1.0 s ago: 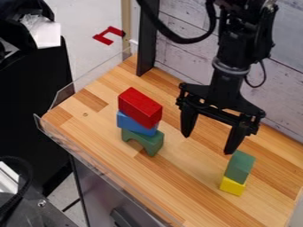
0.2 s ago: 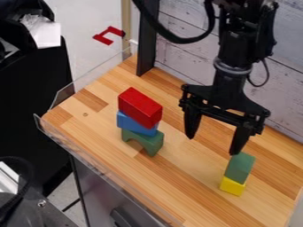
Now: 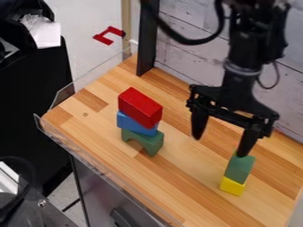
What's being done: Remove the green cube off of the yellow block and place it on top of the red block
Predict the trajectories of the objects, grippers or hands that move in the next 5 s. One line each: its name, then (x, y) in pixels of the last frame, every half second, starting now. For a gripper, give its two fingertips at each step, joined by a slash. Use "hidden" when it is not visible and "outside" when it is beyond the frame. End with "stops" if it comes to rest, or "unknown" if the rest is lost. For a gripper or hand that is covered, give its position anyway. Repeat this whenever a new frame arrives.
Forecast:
green cube: (240, 167) (240, 167) (240, 167) (240, 167) (240, 167) (236, 166) (235, 141) (202, 97) (164, 85) (143, 80) (144, 86)
black robot gripper: (197, 139)/(240, 156) (216, 149)/(259, 169) (221, 159)/(263, 180) (217, 164)/(260, 183) (214, 169)/(256, 187) (217, 172)/(248, 185) (215, 150)/(246, 160) (183, 109)/(215, 115) (149, 100)/(180, 99) (134, 97)/(161, 89) (137, 103)/(163, 94)

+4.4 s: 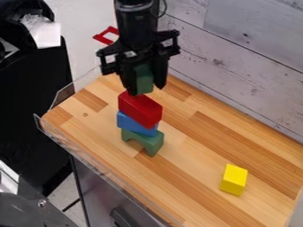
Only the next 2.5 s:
green cube: (143, 79) (143, 85) (144, 91) (142, 97) stops
black robot gripper: (134, 95)/(160, 88) (136, 102)/(162, 93) (139, 108)/(164, 98) (136, 114)/(162, 103) (128, 113)/(163, 97) (130, 100)/(166, 86)

